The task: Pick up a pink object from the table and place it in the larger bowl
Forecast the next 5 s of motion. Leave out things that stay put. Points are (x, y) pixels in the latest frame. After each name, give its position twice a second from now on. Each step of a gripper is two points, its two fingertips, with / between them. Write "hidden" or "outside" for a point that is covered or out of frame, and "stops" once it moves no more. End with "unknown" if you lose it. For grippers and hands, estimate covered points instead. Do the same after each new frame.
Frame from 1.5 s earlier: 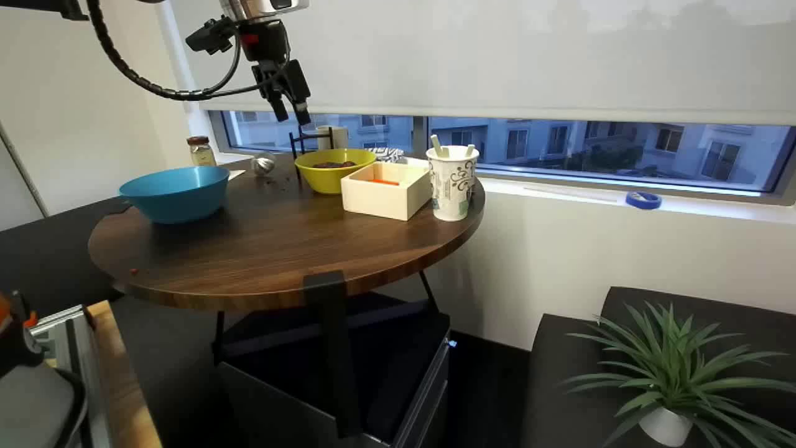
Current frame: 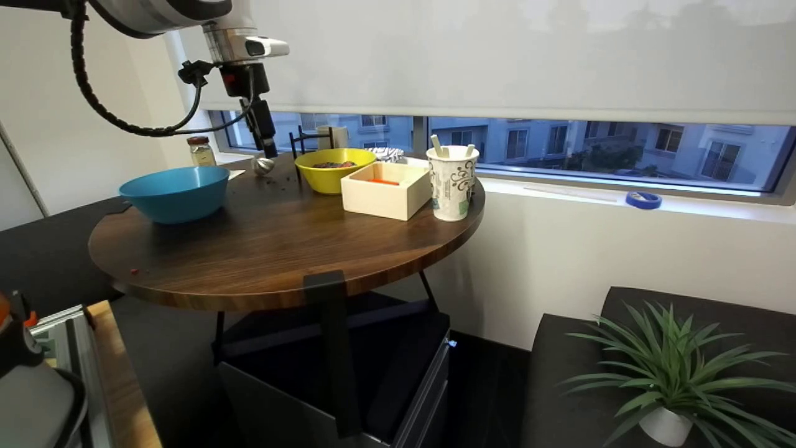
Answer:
gripper: (273, 156)/(263, 150) (279, 174)/(271, 164) (283, 185)/(276, 174) (285, 188)/(282, 183) (285, 189)/(283, 187) (287, 189)/(284, 186) (285, 186)/(284, 185) (285, 156)/(285, 155) (319, 127)/(318, 127) (320, 126)/(315, 122) (272, 111)/(256, 114)

